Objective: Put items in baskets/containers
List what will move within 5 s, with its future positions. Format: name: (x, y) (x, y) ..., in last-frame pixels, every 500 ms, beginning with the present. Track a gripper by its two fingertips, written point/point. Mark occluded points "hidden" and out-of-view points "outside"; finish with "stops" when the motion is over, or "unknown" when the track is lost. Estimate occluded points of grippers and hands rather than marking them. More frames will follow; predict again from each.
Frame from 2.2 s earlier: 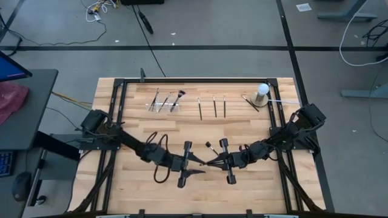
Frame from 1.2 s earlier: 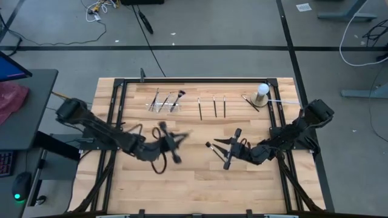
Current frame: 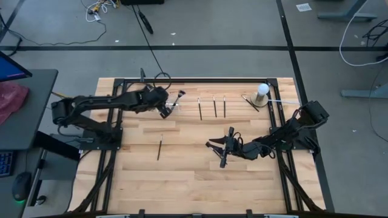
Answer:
medium makeup brush with silver band: (215, 152) (215, 152) (215, 152) (215, 152) (215, 152) (215, 150) (214, 151) (211, 155) (210, 160) (211, 165) (211, 167)
robot's left gripper: (164, 99)/(165, 100) (165, 99)/(167, 100) (163, 92)/(167, 96) (178, 119)/(180, 124) (188, 134)/(190, 139) (193, 135)/(195, 139) (194, 136)/(195, 140) (193, 148)/(194, 153) (194, 162)/(193, 169) (202, 164)/(199, 174) (207, 171)/(205, 176)
robot's right gripper: (208, 144)/(209, 140) (208, 144)/(209, 140) (208, 144)/(209, 140) (212, 154)/(214, 148) (214, 152)/(216, 146) (214, 148)/(215, 146) (215, 146)/(215, 146) (210, 147)/(210, 147) (211, 167)/(211, 166) stops

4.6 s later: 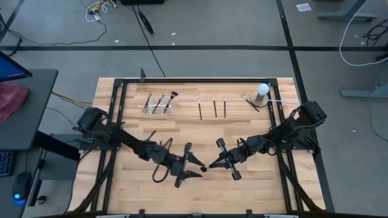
medium makeup brush with silver band: (211, 167) (212, 168) (207, 161) (172, 111) (167, 100) stops
robot's left gripper: (205, 166)/(202, 176) (207, 172)/(206, 175) (203, 165)/(203, 165) (173, 111)/(174, 112) (167, 97)/(168, 97) (168, 100)/(169, 100) (169, 94)/(171, 97) (169, 87)/(174, 92) (182, 120)/(184, 126) (196, 135)/(198, 140) (200, 135)/(201, 140)
robot's right gripper: (210, 168)/(210, 167) (210, 168)/(210, 168) (208, 161)/(207, 158) (213, 146)/(214, 141) (213, 145)/(213, 141) (213, 145)/(213, 141) (213, 145)/(214, 141) (213, 146)/(214, 142) (218, 126)/(220, 123) (233, 113)/(238, 110) (238, 101)/(241, 99)

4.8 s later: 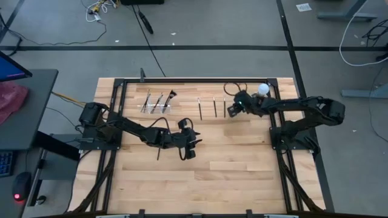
slim black eyeshadow brush: hidden hidden (250, 104) (251, 104) (251, 104) hidden hidden hidden hidden (238, 121) (233, 132)
robot's right gripper: (234, 105)/(239, 102) (244, 97)/(244, 97) (246, 97)/(246, 97) (246, 97)/(246, 97) (247, 100)/(247, 100) (239, 106)/(239, 106) (239, 106)/(240, 105) (240, 109)/(242, 104) (241, 113)/(241, 110) (232, 120)/(232, 120) (228, 130)/(228, 129)

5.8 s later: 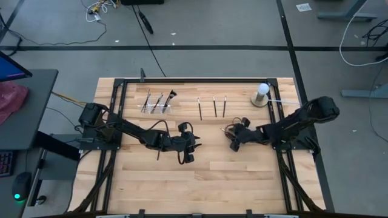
slim black eyeshadow brush: (232, 135) (232, 134) (232, 134) (232, 134) (231, 136) (225, 143) (219, 151) (214, 159) (215, 162) stops
robot's left gripper: (200, 138)/(201, 143) (200, 138)/(201, 143) (200, 138)/(201, 143) (200, 138)/(201, 143) (200, 138)/(201, 143) (204, 145)/(204, 151) (207, 164)/(206, 170) (207, 160)/(206, 166) (204, 161)/(204, 167) (209, 161)/(207, 168) (209, 163)/(208, 167)
robot's right gripper: (228, 136)/(230, 131) (230, 136)/(232, 132) (229, 135)/(230, 132) (228, 134)/(229, 132) (227, 134)/(227, 133) (215, 144)/(215, 144) (210, 161)/(210, 161) (211, 162)/(210, 161) (212, 165)/(212, 164) stops

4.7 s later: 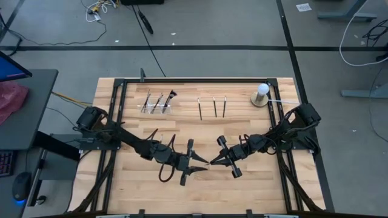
slim black eyeshadow brush: (214, 162) (213, 163) (213, 163) (212, 163) (201, 148) (173, 118) (158, 101) hidden hidden hidden hidden
robot's left gripper: (209, 162)/(207, 169) (208, 166)/(207, 169) (208, 167)/(207, 169) (208, 168)/(208, 168) (200, 155)/(200, 156) (173, 115)/(173, 115) (156, 97)/(156, 97) (158, 98)/(158, 98) (158, 98)/(159, 99) (157, 91)/(159, 94) (160, 95)/(164, 99)
robot's right gripper: (212, 164)/(211, 164) (210, 165)/(210, 164) (210, 165)/(210, 164) (209, 165)/(209, 164) (214, 153)/(213, 148) (215, 147)/(215, 142) stops

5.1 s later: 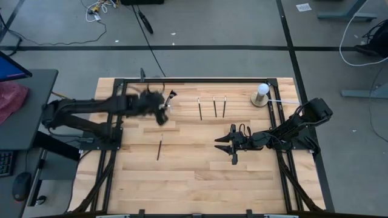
thin black brush with pale tip: (160, 148) (160, 148) (160, 148) (160, 148) (160, 147) (160, 146) (162, 148) (170, 154) (180, 154) (184, 154) (184, 154)
robot's left gripper: (163, 103)/(167, 107) (165, 145)/(166, 148) (158, 141)/(163, 147) (152, 140)/(160, 147) (156, 138)/(162, 143) (158, 143)/(159, 144) (161, 147)/(161, 147) (173, 152)/(173, 153) (188, 153)/(188, 154) stops
robot's right gripper: (215, 146)/(214, 141) (214, 147)/(214, 141) (215, 147)/(215, 142) (214, 147)/(215, 142) (214, 145)/(215, 140) (214, 145)/(215, 140) (214, 145)/(215, 140) (214, 146)/(214, 141) (201, 156)/(201, 151) (192, 155)/(192, 150) (192, 153)/(192, 153)

